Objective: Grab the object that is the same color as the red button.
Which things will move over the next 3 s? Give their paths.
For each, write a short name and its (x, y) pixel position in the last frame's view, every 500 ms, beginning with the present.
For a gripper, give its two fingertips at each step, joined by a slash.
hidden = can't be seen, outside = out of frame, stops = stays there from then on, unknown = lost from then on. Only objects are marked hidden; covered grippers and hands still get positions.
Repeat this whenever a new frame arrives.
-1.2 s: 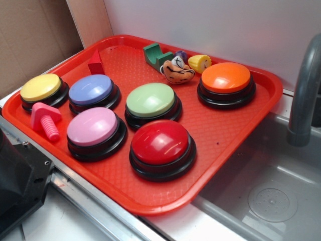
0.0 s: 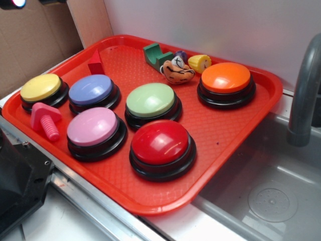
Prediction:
robot's right gripper: (27, 12)/(60, 8) (54, 36)/(88, 29) (75, 53)/(106, 43) (83, 65)/(113, 54) (88, 77)/(117, 65) (90, 75)/(113, 66) (89, 70)/(108, 63)

